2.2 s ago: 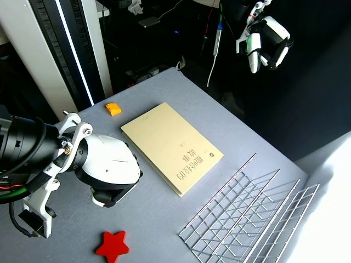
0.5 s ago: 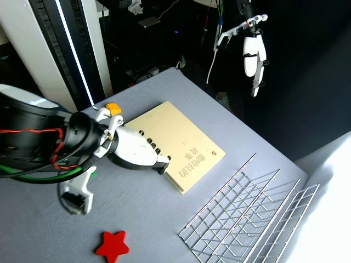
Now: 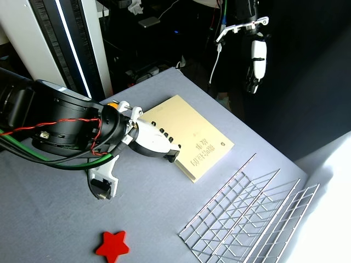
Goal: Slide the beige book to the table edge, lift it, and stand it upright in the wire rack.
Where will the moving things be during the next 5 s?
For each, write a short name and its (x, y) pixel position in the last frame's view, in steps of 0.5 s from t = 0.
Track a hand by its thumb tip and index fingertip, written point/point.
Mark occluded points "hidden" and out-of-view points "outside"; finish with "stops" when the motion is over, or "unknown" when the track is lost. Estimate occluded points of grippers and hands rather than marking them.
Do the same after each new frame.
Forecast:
beige book: (184, 138) (189, 134) (194, 129) (198, 124) (202, 118) (208, 113) (211, 111) (213, 110) (216, 108) (219, 106) (219, 106)
left robot hand: (138, 133)/(154, 130) (149, 130)/(165, 127) (157, 126)/(172, 123) (162, 119)/(176, 117) (169, 113)/(182, 111) (176, 107)/(189, 105) (180, 103)/(193, 102) (182, 101)/(195, 101) (186, 99)/(197, 100) (189, 98)/(199, 98) (177, 108)/(191, 108)
right robot hand: (259, 77)/(253, 92) (263, 84)/(252, 102) (259, 94)/(254, 108) (258, 94)/(263, 108) (257, 92)/(269, 105) (256, 92)/(272, 104) (255, 91)/(272, 103) (254, 91)/(271, 104) (252, 92)/(268, 105) (251, 92)/(265, 106) (247, 93)/(261, 107)

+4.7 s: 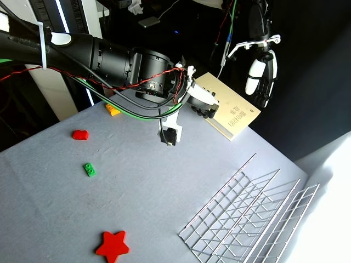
left robot hand: (189, 98)/(199, 98) (170, 115)/(185, 115) (165, 119)/(183, 118) (160, 119)/(179, 118) (155, 120)/(176, 118) (149, 122)/(172, 119) (139, 128)/(164, 125) (135, 127)/(162, 124) (135, 125)/(162, 122) stops
right robot hand: (249, 93)/(263, 107) (246, 93)/(259, 108) (241, 94)/(255, 109) (237, 95)/(252, 109) (233, 96)/(248, 109) (231, 98)/(246, 109) (232, 99)/(246, 109) (232, 98)/(245, 109) (232, 99)/(244, 110) stops

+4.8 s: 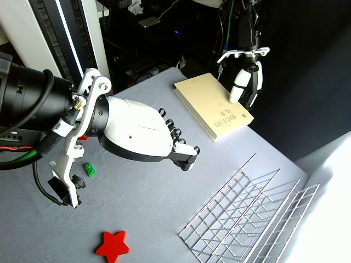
beige book: (213, 107) (213, 107) (213, 107) (213, 107) (213, 107) (213, 107) (213, 106) (212, 105) (218, 104) (242, 104) (274, 98)
left robot hand: (137, 123)/(162, 119) (136, 124)/(162, 121) (135, 125)/(162, 122) (134, 125)/(161, 122) (134, 125)/(161, 122) (134, 125)/(161, 122) (134, 125)/(161, 122) (133, 125)/(160, 122) (133, 126)/(159, 122) (127, 135)/(158, 133) (114, 155)/(155, 161)
right robot hand: (233, 101)/(243, 112) (231, 102)/(242, 112) (229, 104)/(241, 113) (228, 103)/(241, 113) (228, 103)/(241, 113) (228, 102)/(240, 112) (227, 102)/(239, 111) (227, 101)/(238, 111) (232, 100)/(245, 110) (251, 97)/(267, 108) (279, 85)/(296, 94)

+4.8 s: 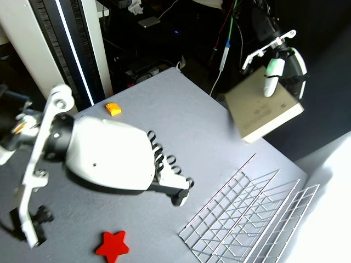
beige book: (263, 104) (290, 89) (316, 74) (322, 61) (302, 55) (264, 58) (258, 70) (261, 84) (263, 99) (259, 115) (252, 116)
left robot hand: (120, 148)/(156, 148) (104, 165)/(153, 180) (89, 182)/(150, 213) (92, 203)/(148, 244) (104, 216)/(149, 262) (111, 215)/(155, 262) (113, 216)/(157, 262) (114, 218)/(158, 262) (115, 220)/(160, 262) (120, 220)/(166, 262) (124, 218)/(171, 262)
right robot hand: (268, 94)/(285, 103) (295, 70)/(313, 79) (322, 46)/(340, 56) (324, 26)/(347, 33) (302, 18)/(330, 20) (272, 24)/(298, 23) (269, 38)/(295, 37) (272, 54)/(298, 53) (275, 71)/(301, 69) (271, 87)/(297, 87) (264, 91)/(290, 91)

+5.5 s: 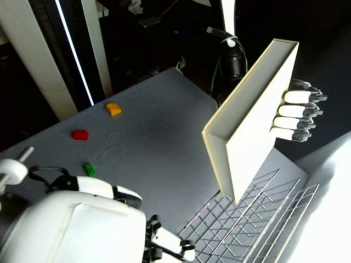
beige book: (248, 122) (240, 125) (233, 127) (222, 140) (228, 139) (254, 138) (272, 145) (270, 145) (258, 147) (252, 149) (247, 152)
metal wire rack: (253, 220) (252, 219) (251, 219) (249, 216) (247, 214) (248, 215) (248, 215) (248, 214) (247, 213) (245, 212) (243, 210)
left robot hand: (138, 201)/(190, 254) (146, 191)/(203, 241) (148, 183)/(206, 231) (148, 181)/(207, 230) (150, 180)/(209, 227) (154, 184)/(213, 230) (154, 178)/(213, 223) (155, 174)/(214, 218) (156, 173)/(216, 215) (159, 171)/(218, 212) (159, 173)/(220, 215)
right robot hand: (261, 95)/(286, 97) (251, 99)/(277, 100) (245, 99)/(271, 101) (236, 113)/(261, 117) (240, 114)/(263, 118) (257, 111)/(284, 116) (263, 120)/(294, 122) (260, 121)/(291, 123) (250, 123)/(283, 124) (243, 126)/(276, 129) (237, 130)/(269, 133)

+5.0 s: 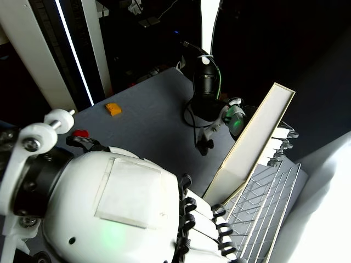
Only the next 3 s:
beige book: (247, 152) (257, 153) (250, 158) (246, 162) (246, 164) stops
left robot hand: (159, 173)/(220, 215) (152, 170)/(214, 208) (149, 171)/(212, 208) (141, 174)/(201, 213) (130, 178)/(185, 220) (123, 168)/(176, 206) (123, 136)/(175, 160)
right robot hand: (237, 130)/(269, 133) (243, 128)/(274, 132) (258, 110)/(295, 137) (279, 76)/(318, 111) (303, 33)/(338, 64) (301, 8)/(337, 37) (262, 12)/(302, 41)

